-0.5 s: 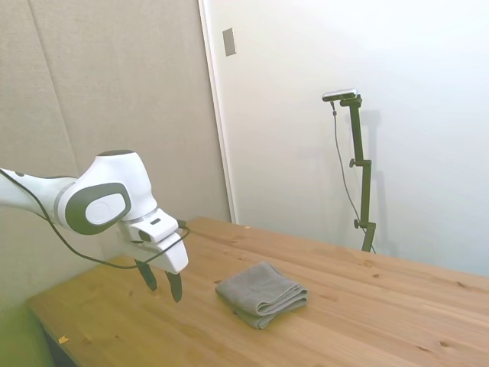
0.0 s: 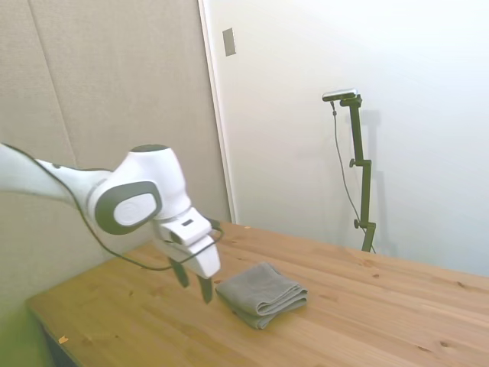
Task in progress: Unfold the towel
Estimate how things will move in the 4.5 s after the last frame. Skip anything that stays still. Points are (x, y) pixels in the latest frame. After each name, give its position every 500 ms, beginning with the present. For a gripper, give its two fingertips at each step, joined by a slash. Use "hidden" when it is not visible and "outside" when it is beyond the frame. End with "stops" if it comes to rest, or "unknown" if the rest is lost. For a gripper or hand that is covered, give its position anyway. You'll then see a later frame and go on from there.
gray towel: (262, 294) (262, 294) (262, 294) (262, 294) (263, 293) (264, 292) (262, 289) (253, 279) (248, 275) (245, 277)
gripper: (219, 300)/(199, 284) (283, 320)/(261, 297) (279, 320)/(257, 296) (272, 318)/(255, 297) (266, 316)/(257, 305) (267, 295)/(266, 295) (251, 249)/(251, 249) (220, 237)/(220, 237) (206, 229)/(206, 229) (206, 227)/(205, 227)

